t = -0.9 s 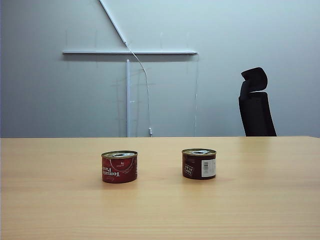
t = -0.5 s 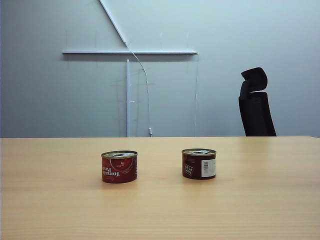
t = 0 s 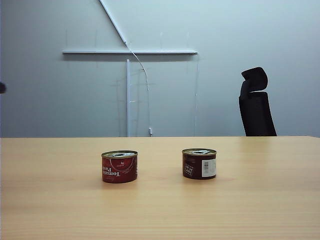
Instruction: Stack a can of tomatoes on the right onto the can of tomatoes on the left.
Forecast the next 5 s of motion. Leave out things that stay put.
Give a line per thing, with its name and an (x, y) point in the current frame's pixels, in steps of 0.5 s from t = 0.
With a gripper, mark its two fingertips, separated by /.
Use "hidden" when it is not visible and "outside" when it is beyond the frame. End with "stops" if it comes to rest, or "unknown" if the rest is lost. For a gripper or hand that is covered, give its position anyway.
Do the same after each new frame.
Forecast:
dark red tomato can with barcode: (199, 164) (199, 164) (199, 164) (199, 164) (198, 164) (181, 153) (127, 121) (120, 134) (120, 143) stops
robot's left gripper: outside (20, 124)/(20, 124) (20, 123)/(20, 123) (20, 123)/(20, 123) (20, 123)/(20, 123) (20, 123)/(20, 123) (20, 123)/(20, 123) (19, 123)/(19, 123) (20, 123)/(20, 123) (20, 123)/(20, 123) outside
robot's right gripper: outside outside (206, 134)/(239, 136) (184, 147)/(215, 149) (180, 166)/(211, 163) (181, 157)/(200, 155) (114, 105)/(135, 110) (99, 123)/(122, 125) (104, 135)/(126, 135) (96, 127)/(130, 127) outside

